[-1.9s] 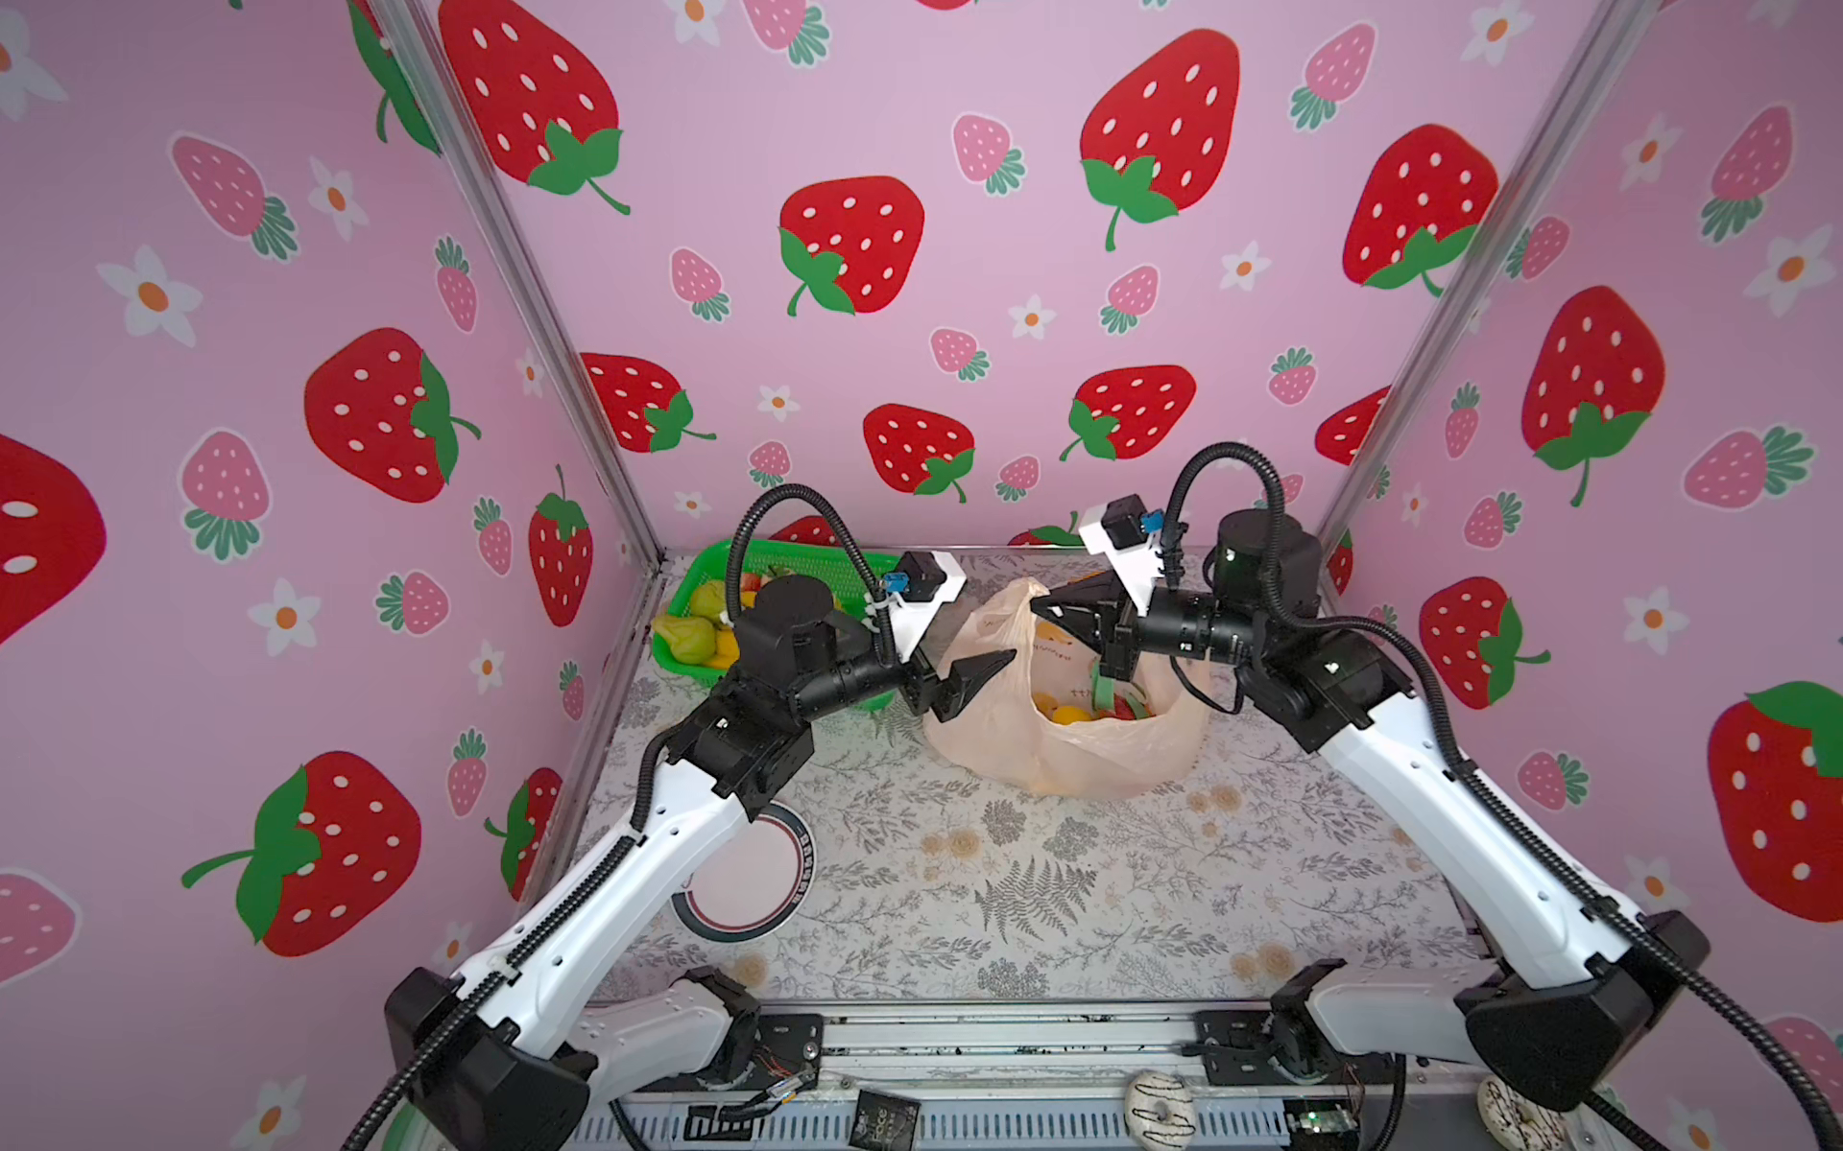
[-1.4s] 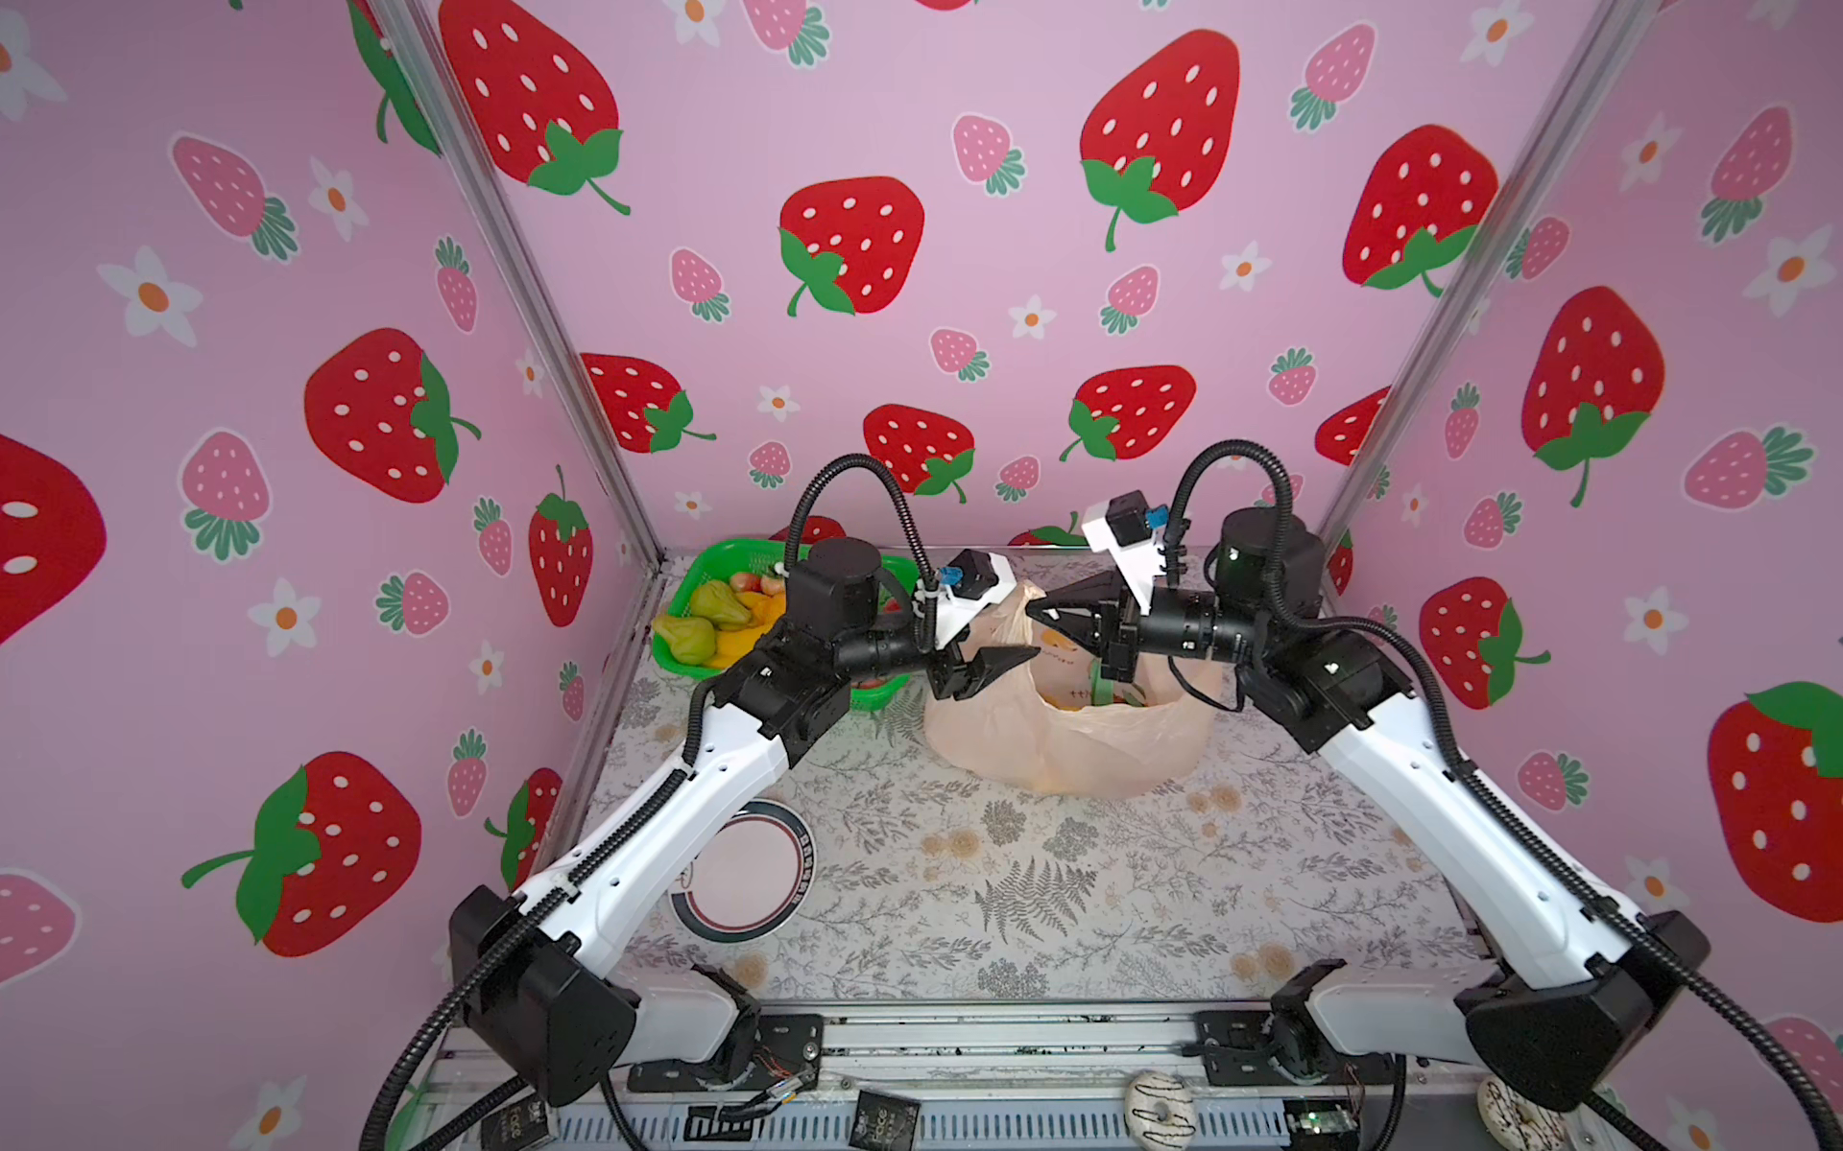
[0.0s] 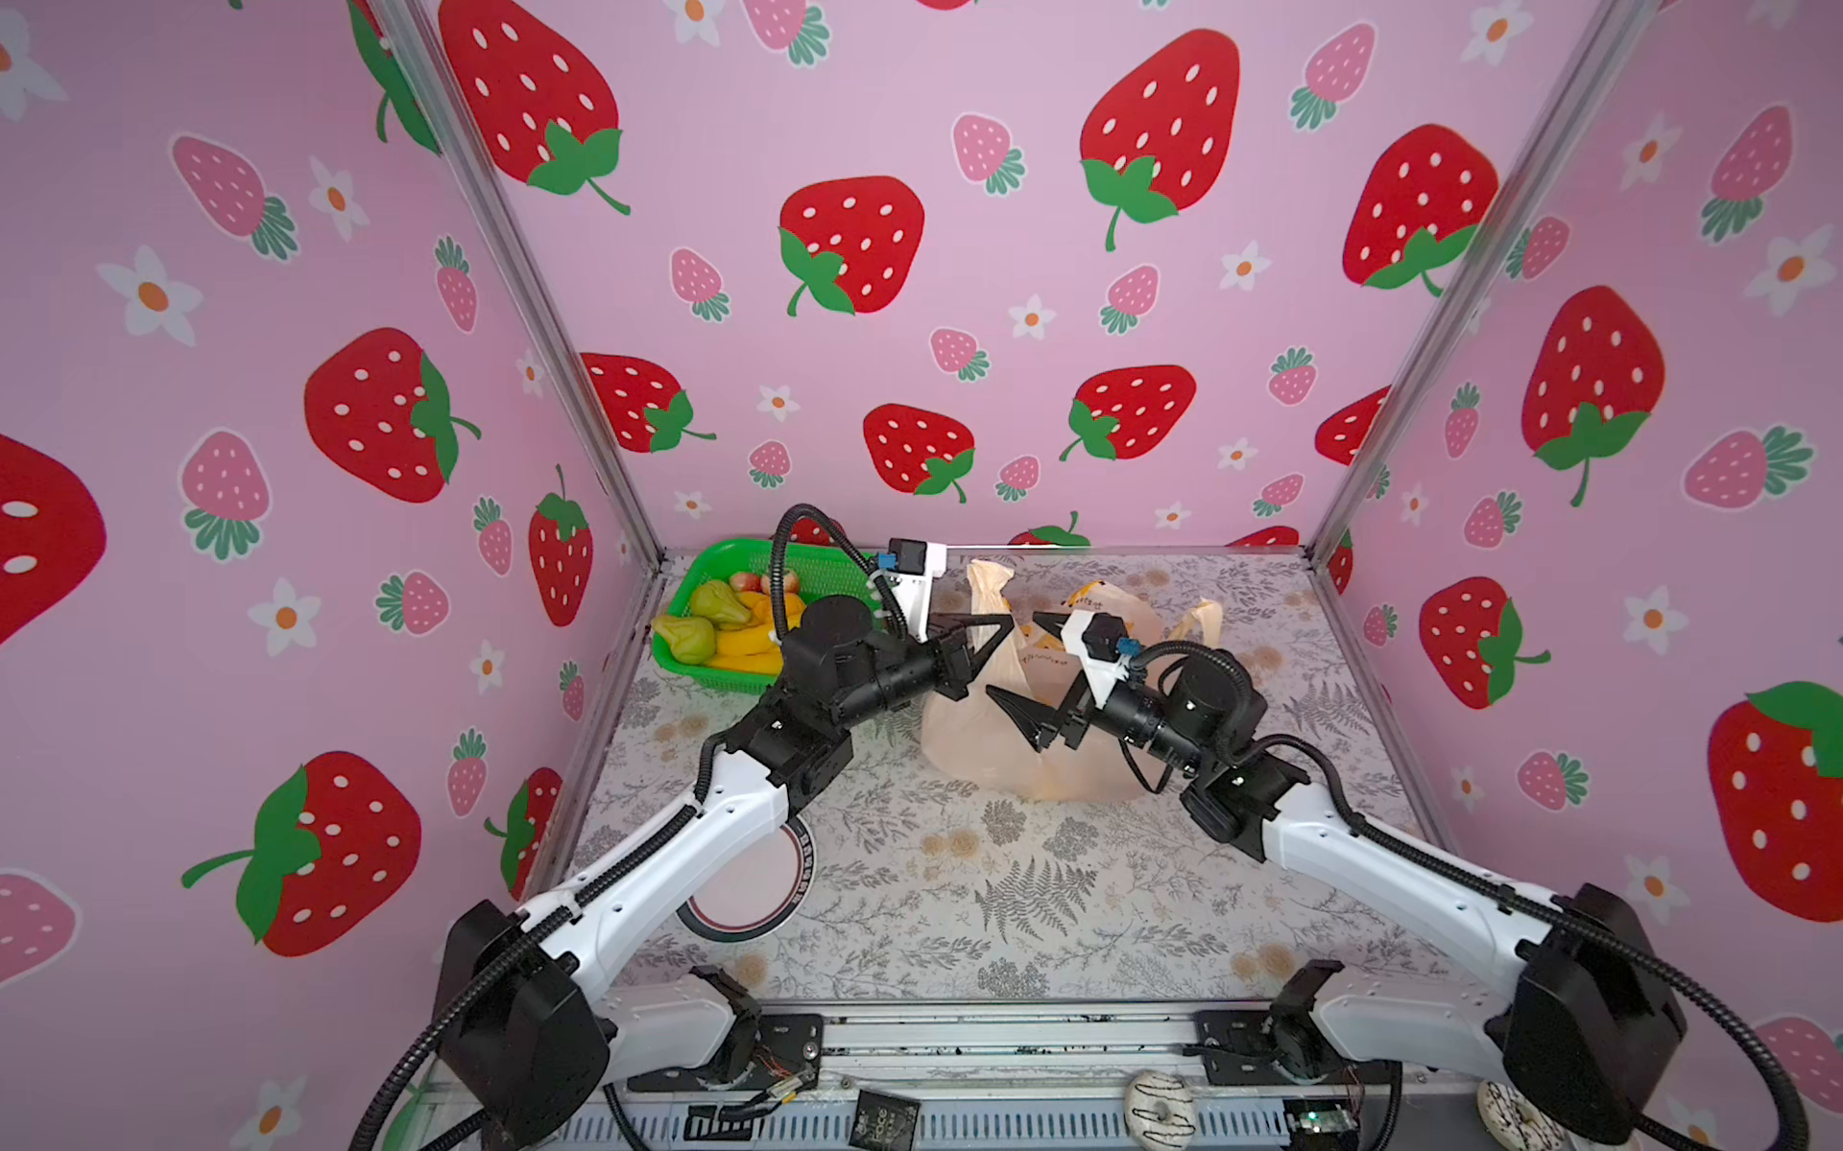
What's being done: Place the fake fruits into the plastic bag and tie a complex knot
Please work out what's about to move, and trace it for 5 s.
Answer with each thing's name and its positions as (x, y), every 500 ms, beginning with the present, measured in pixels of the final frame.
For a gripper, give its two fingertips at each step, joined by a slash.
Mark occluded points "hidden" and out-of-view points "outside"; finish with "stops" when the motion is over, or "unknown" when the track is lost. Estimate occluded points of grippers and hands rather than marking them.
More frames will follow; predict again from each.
robot's left gripper: (1011, 622)/(1011, 622) (1010, 624)/(1010, 624) (995, 635)/(1017, 641) (1029, 623)/(1042, 629) (1012, 616)/(1012, 616) (1000, 624)/(1001, 624) (988, 619)/(989, 618) (987, 619)/(987, 619) (972, 613)/(973, 613) (961, 603)/(961, 602) (961, 603)/(961, 603)
robot's right gripper: (985, 686)/(1028, 621) (963, 687)/(990, 643) (984, 703)/(984, 702) (988, 722)/(989, 719) (976, 719)/(1005, 677) (934, 693)/(985, 668) (972, 684)/(998, 679) (946, 680)/(992, 660) (954, 691)/(973, 680) (948, 675)/(1000, 636) (988, 653)/(1047, 591)

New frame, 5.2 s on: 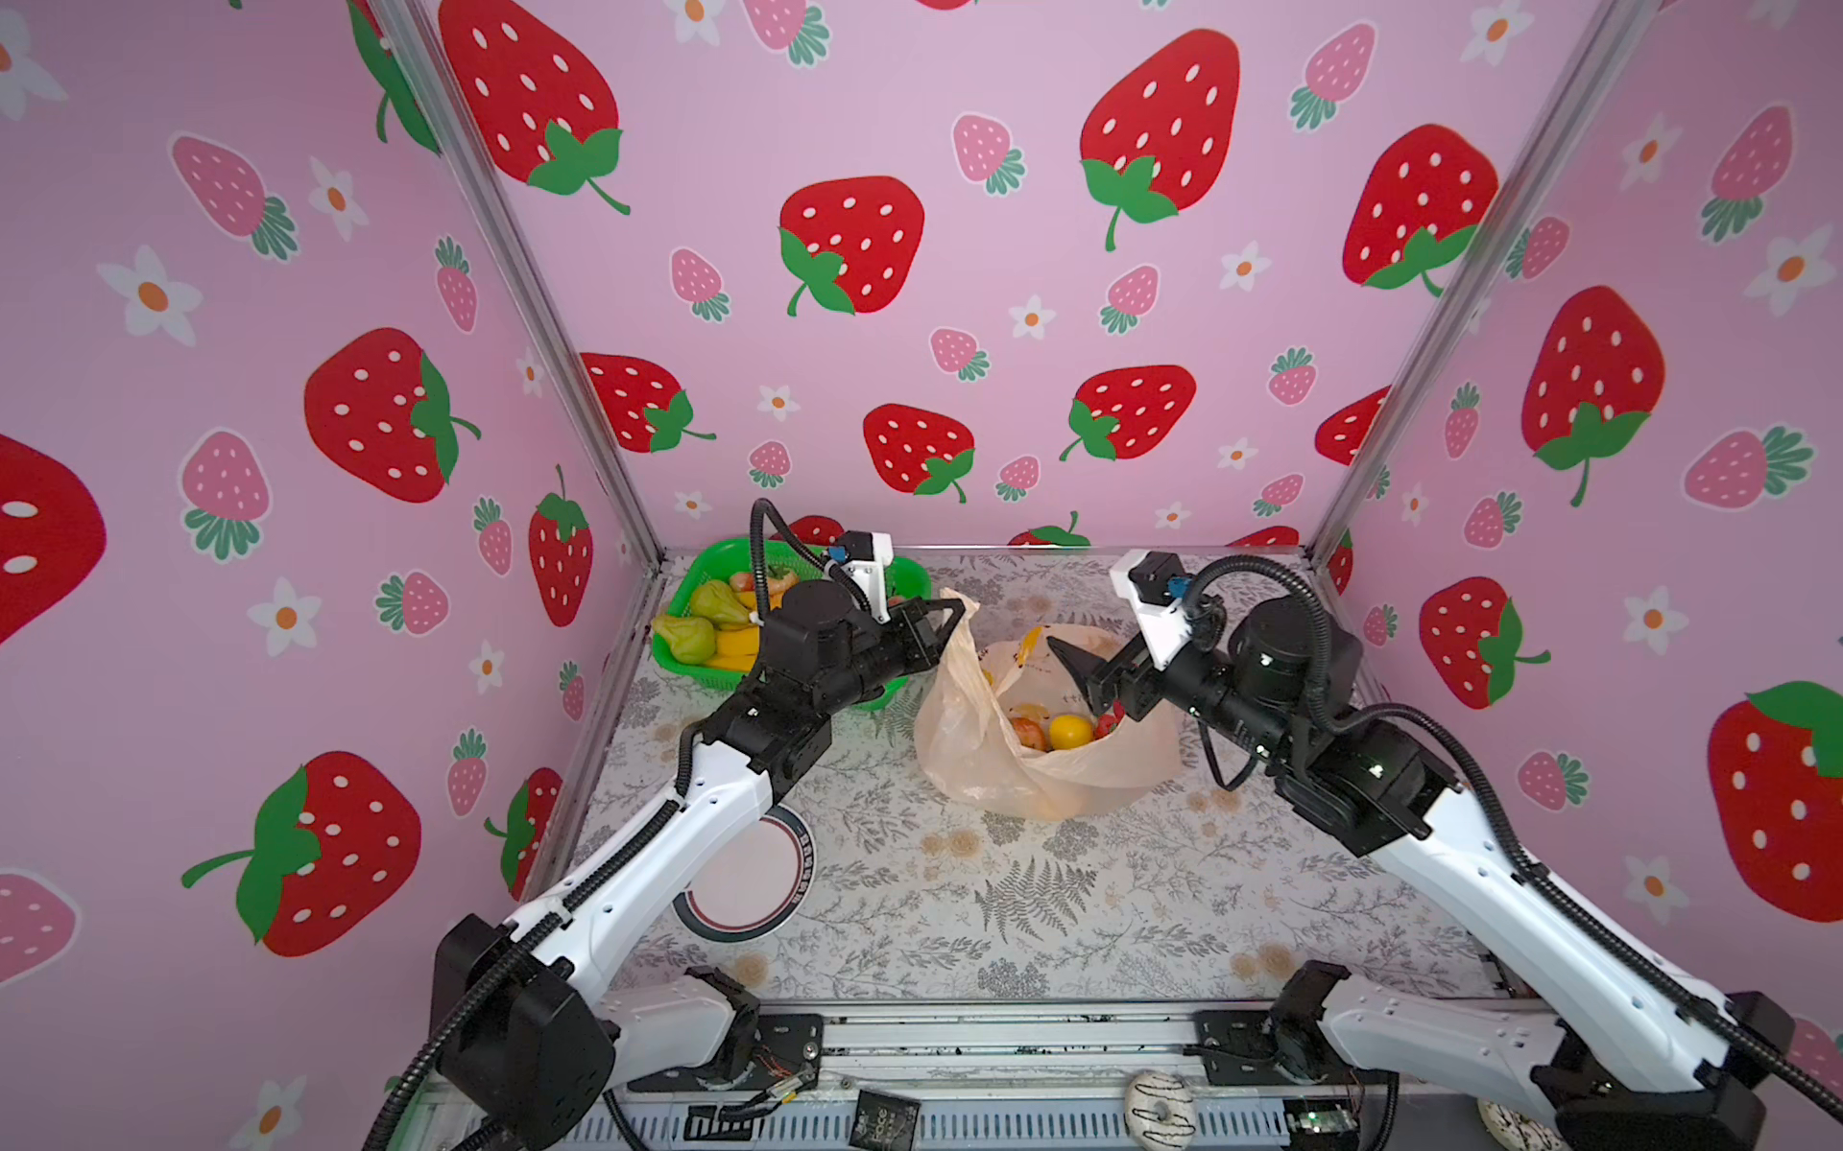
robot's left gripper: (960, 605)/(961, 605) (959, 611)/(960, 611) (910, 605)/(947, 597) (1021, 592)/(1079, 622) (1090, 589)/(1143, 618) (1115, 616)/(1136, 629) (1122, 610)/(1123, 610) (1112, 613)/(1112, 614) (1084, 602)/(1085, 602) (1086, 587)/(1086, 587) (1073, 580)/(1074, 580)
robot's right gripper: (1045, 643)/(1108, 588) (1102, 708)/(1151, 678) (1116, 674)/(1122, 671) (1121, 662)/(1121, 662) (1121, 662)/(1122, 662) (1121, 662)/(1122, 662) (1097, 662)/(1147, 631) (1076, 668)/(1114, 611) (1065, 668)/(1065, 667) (1058, 666)/(1085, 616) (1044, 683)/(1045, 667)

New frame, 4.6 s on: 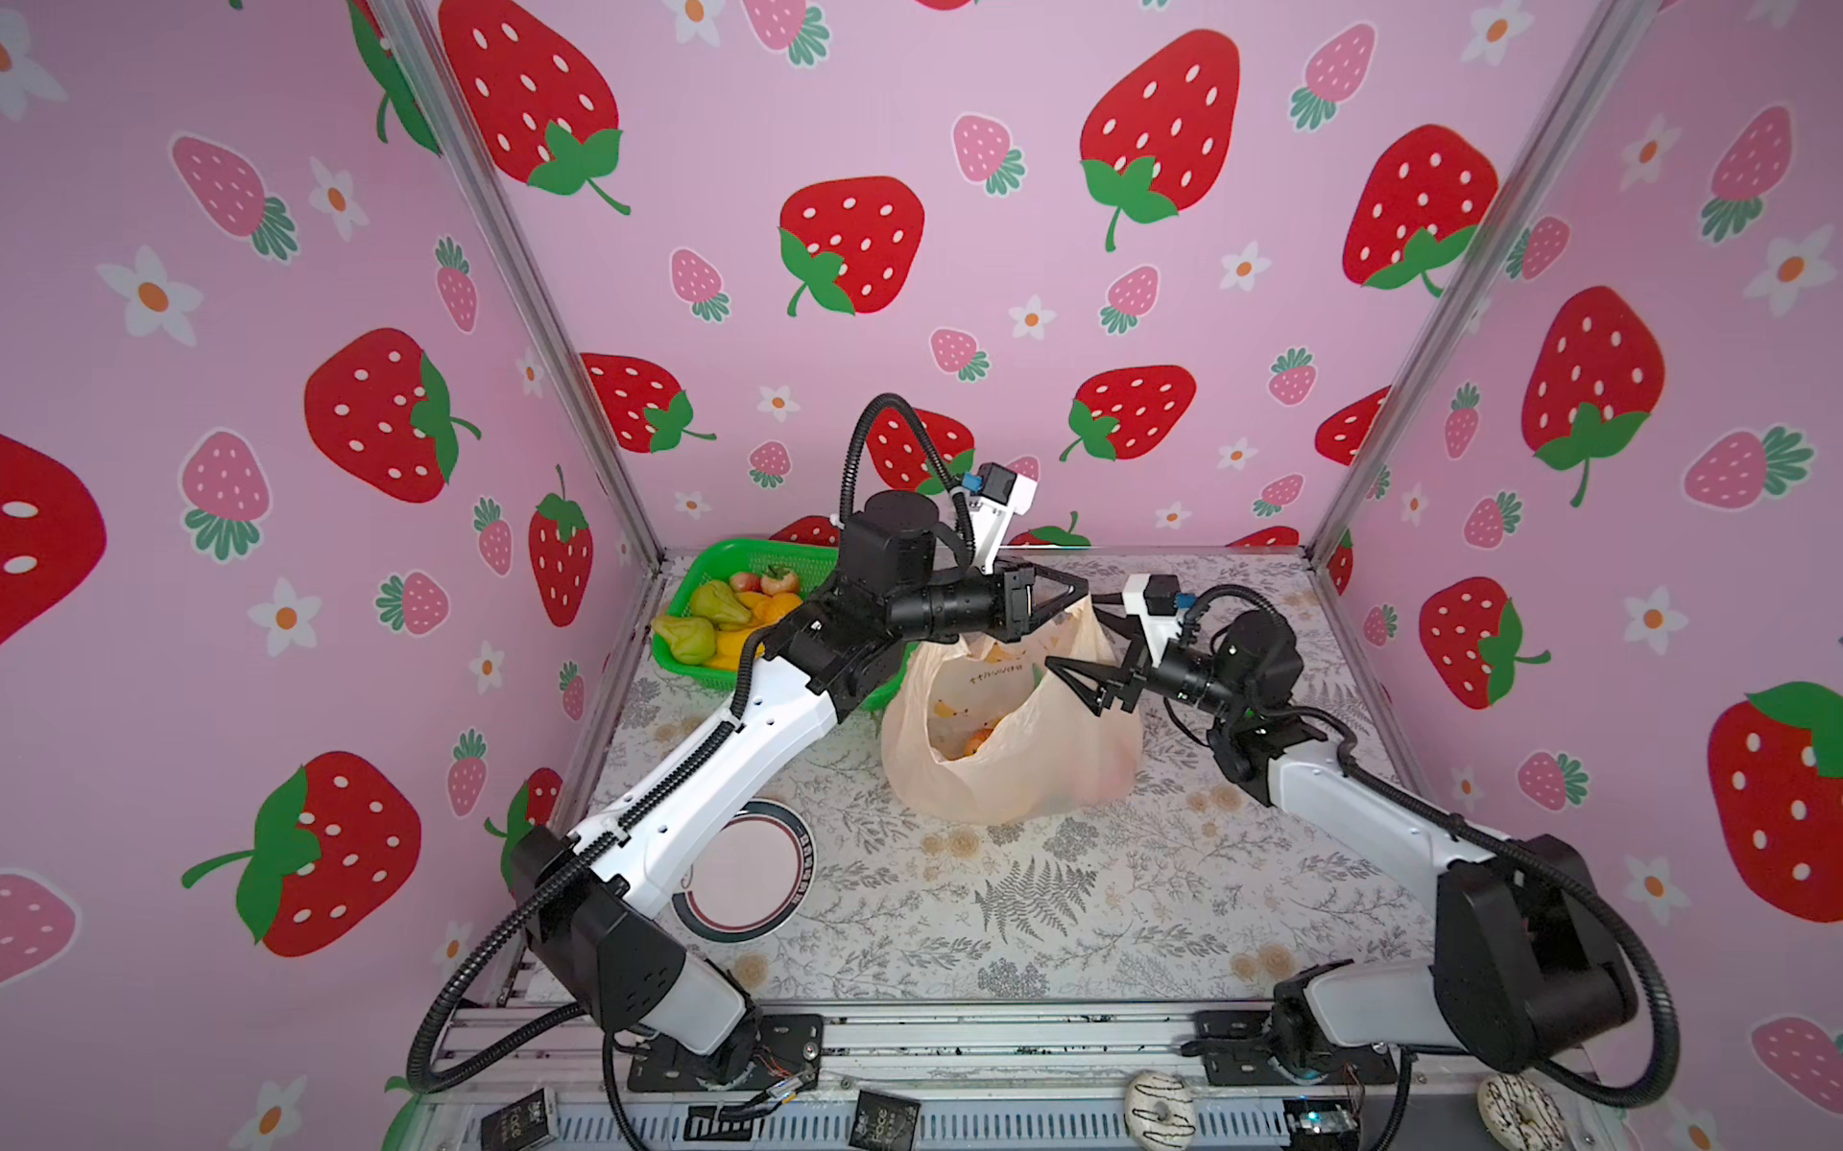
robot's left gripper: (1086, 587)/(1087, 587) (1065, 577)/(1066, 577) (1062, 575)/(1063, 575) (1070, 578)/(1070, 578) (1071, 586)/(1072, 586) (1070, 587)/(1070, 587) (1067, 582)/(1068, 582) (1053, 576)/(1054, 576) (1053, 575)/(1054, 575) (1053, 573)/(1055, 574) (942, 550)/(971, 569)
robot's right gripper: (1048, 659)/(1074, 606) (1047, 688)/(1047, 680) (1054, 675)/(1060, 656) (1032, 621)/(1064, 600) (1075, 623)/(1087, 623) (1050, 653)/(1098, 619) (1034, 658)/(1047, 615) (1035, 695)/(1034, 690) (1038, 691)/(1037, 677) (1041, 664)/(1041, 664) (1054, 662)/(1054, 662)

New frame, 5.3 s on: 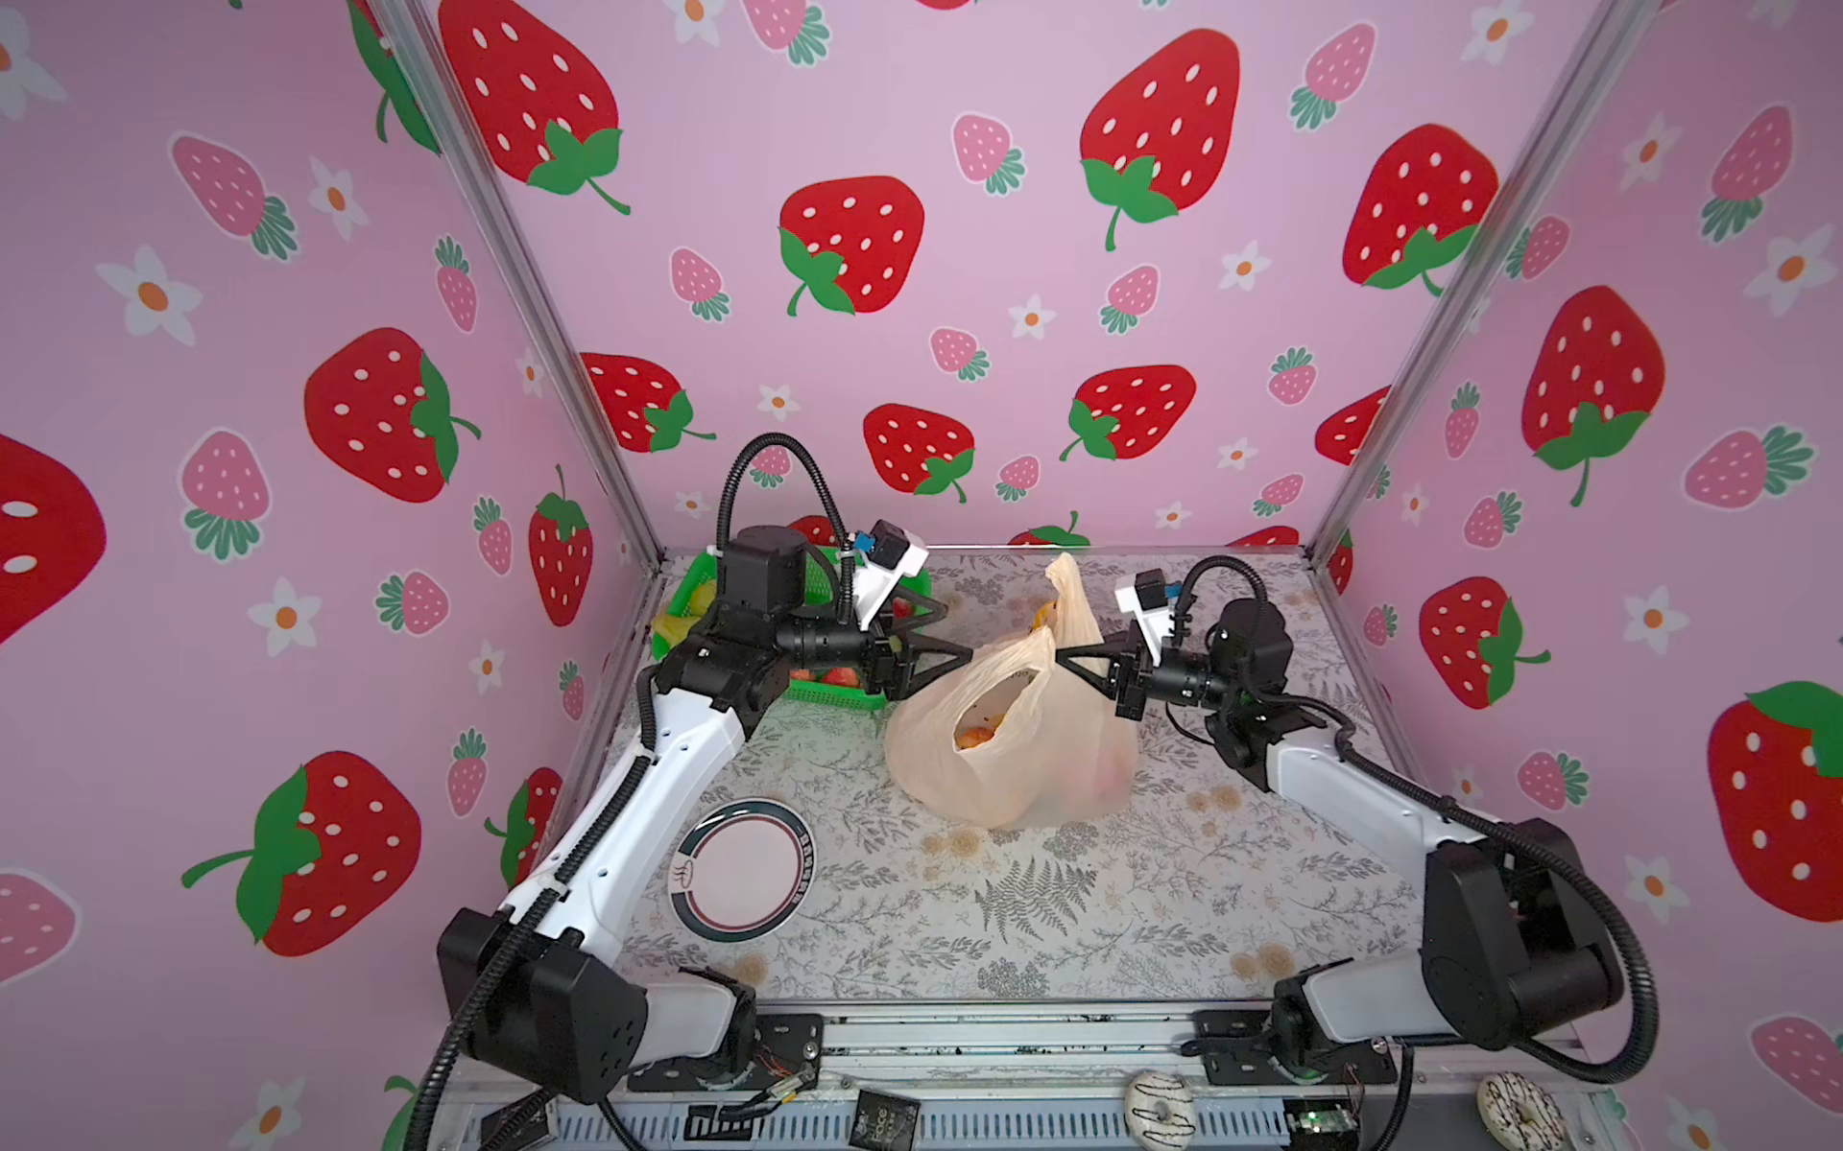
robot's left gripper: (948, 613)/(970, 655) (958, 627)/(973, 662) (963, 603)/(964, 604) (964, 609)/(965, 609) (963, 614)/(964, 614) (963, 615)/(963, 615) (955, 619)/(981, 635) (946, 604)/(977, 651) (974, 602)/(992, 642) (992, 617)/(993, 618) (982, 626)/(982, 626)
robot's right gripper: (1057, 655)/(1057, 655) (1049, 629)/(1049, 629) (1056, 607)/(1065, 599) (1099, 574)/(1138, 557) (997, 563)/(1036, 524) (952, 569)/(961, 561) (984, 564)/(984, 563) (995, 583)/(995, 583) (993, 588)/(993, 587) (996, 581)/(997, 580) (996, 603)/(1019, 562)

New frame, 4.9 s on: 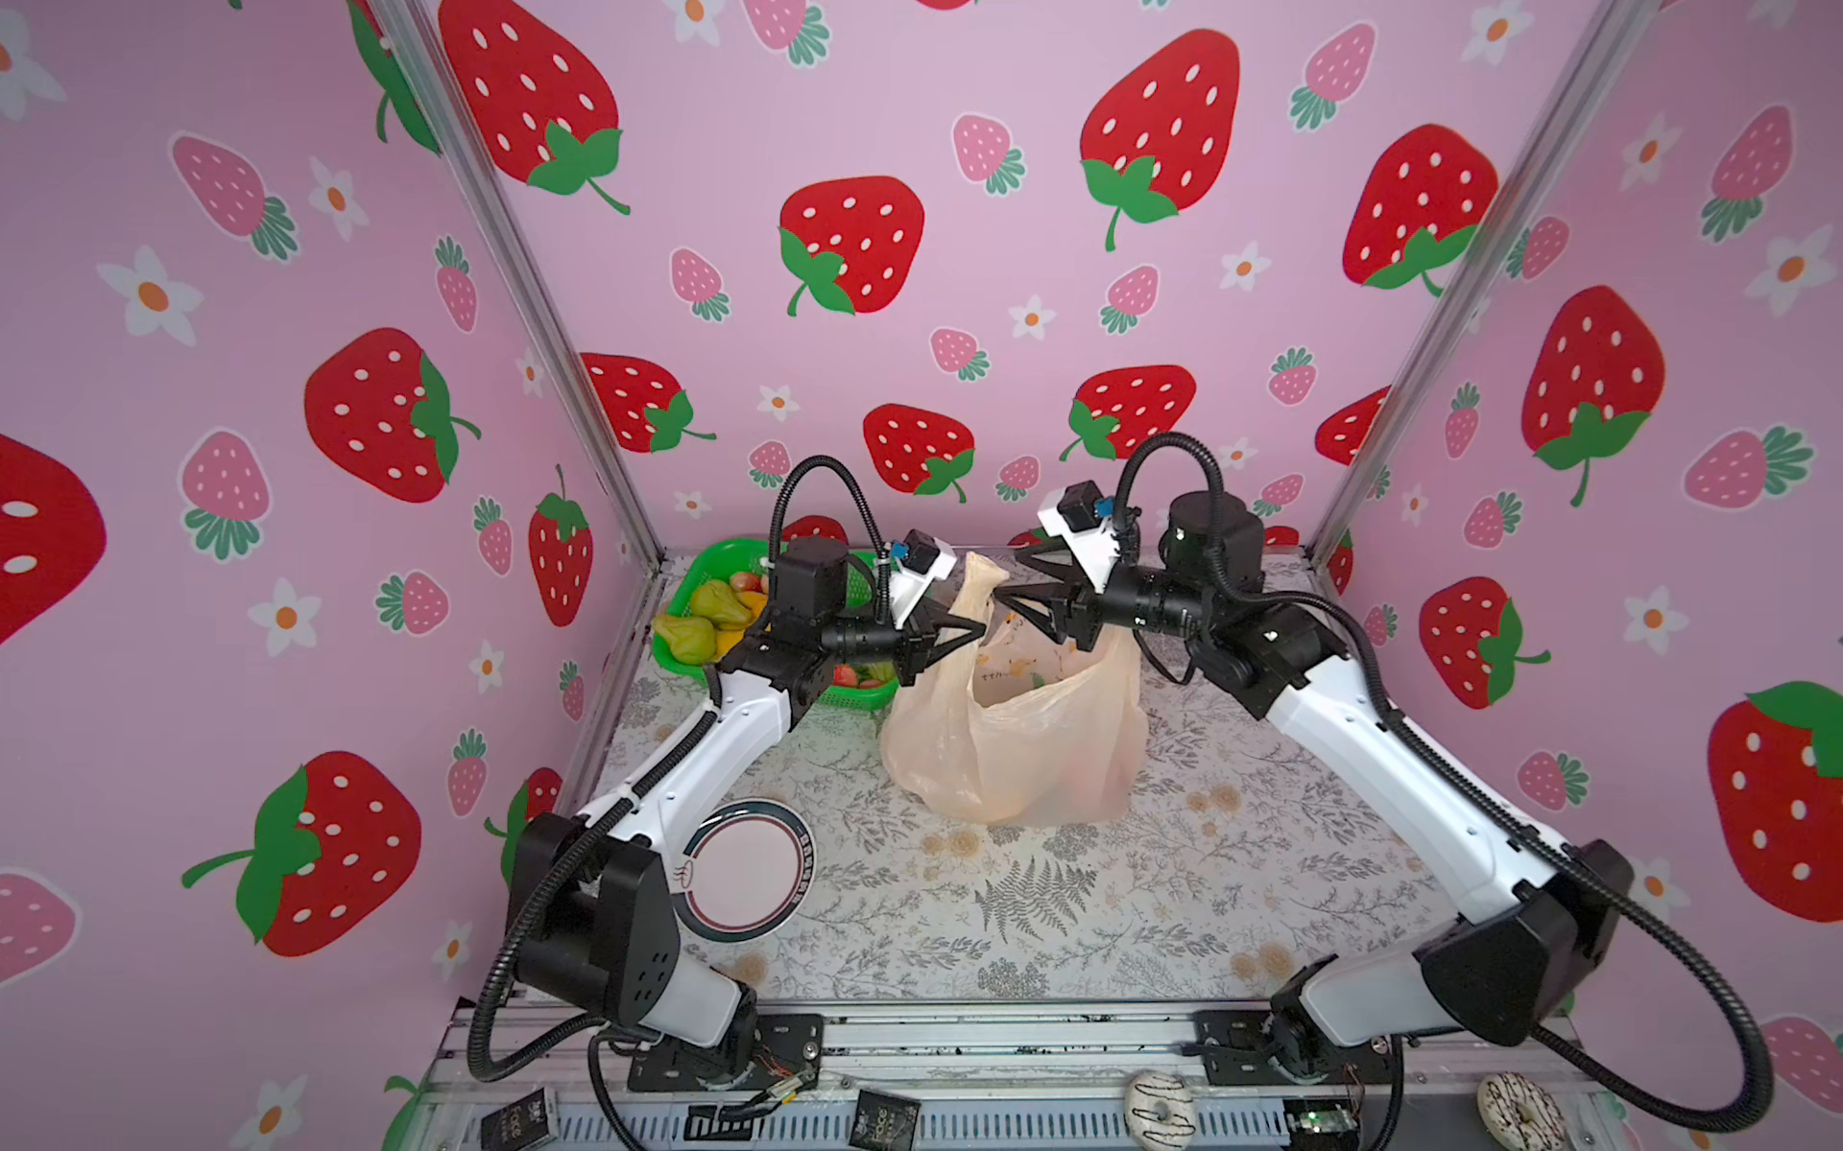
robot's left gripper: (983, 629)/(984, 629) (980, 621)/(980, 621) (979, 621)/(979, 621) (979, 622)/(979, 622) (1002, 648)/(1002, 648) (1044, 653)/(1045, 654) (1045, 635)/(1046, 636) (1049, 632)/(1049, 633) (1043, 629)/(1043, 630) (1043, 636)/(1043, 637) (1054, 645)/(1054, 646)
robot's right gripper: (994, 594)/(1013, 561) (1052, 635)/(1090, 575) (1086, 661)/(1114, 616) (1076, 644)/(1082, 621) (1077, 627)/(1077, 626) (1073, 630)/(1074, 630) (1067, 637)/(1068, 631) stops

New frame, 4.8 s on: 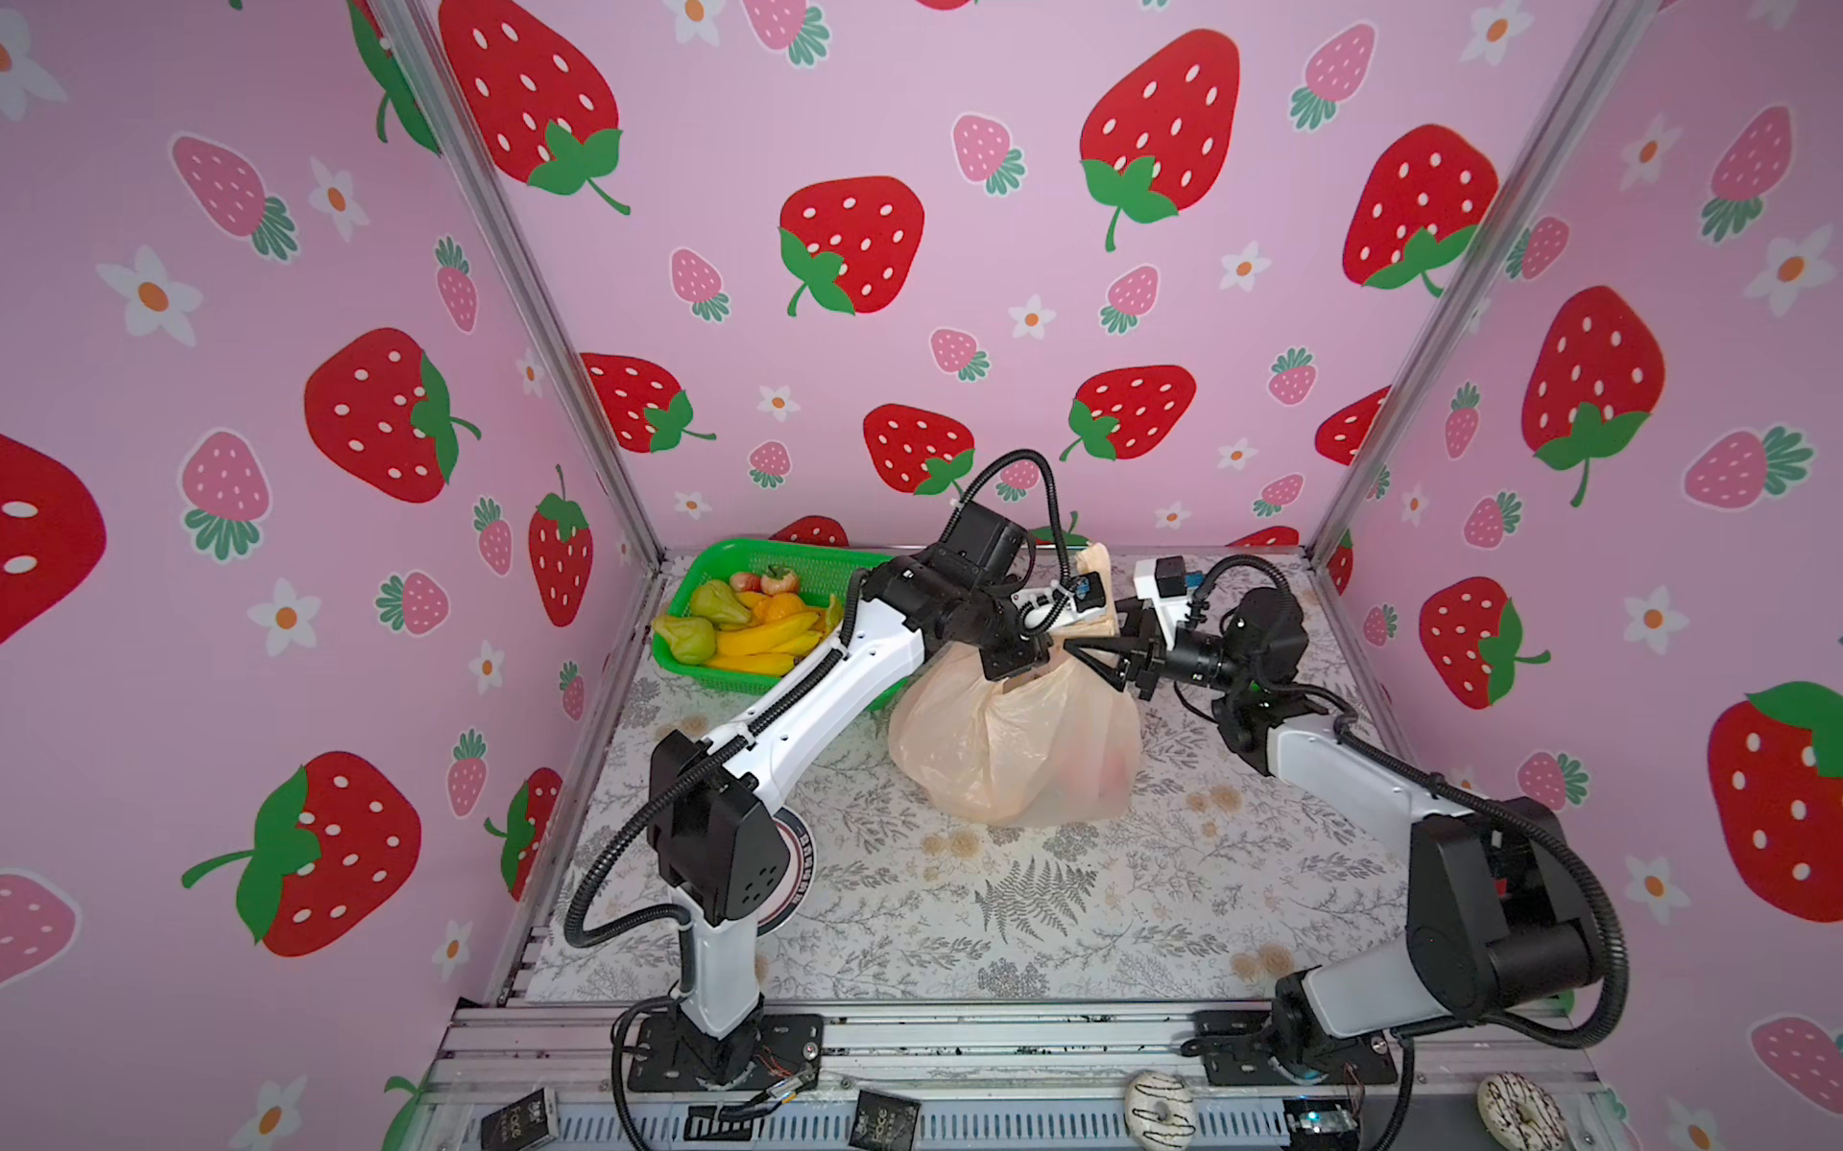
robot's left gripper: (1051, 645)/(1051, 646) (1059, 646)/(1060, 646) (1064, 640)/(1065, 641) (1063, 648)/(1063, 649) (1046, 623)/(1055, 655) (1058, 567)/(1077, 600) (1053, 604)/(1053, 605) (1046, 642)/(1046, 643) stops
robot's right gripper: (1065, 646)/(1071, 620) (1065, 644)/(1071, 620) (1065, 640)/(1069, 623) (1066, 634)/(1070, 622) (1067, 632)/(1067, 631) (1046, 656)/(1046, 655) (1050, 632)/(1050, 632) (1042, 622)/(1044, 620) (1046, 625)/(1053, 618) (1045, 628)/(1062, 614) (1051, 638)/(1083, 615)

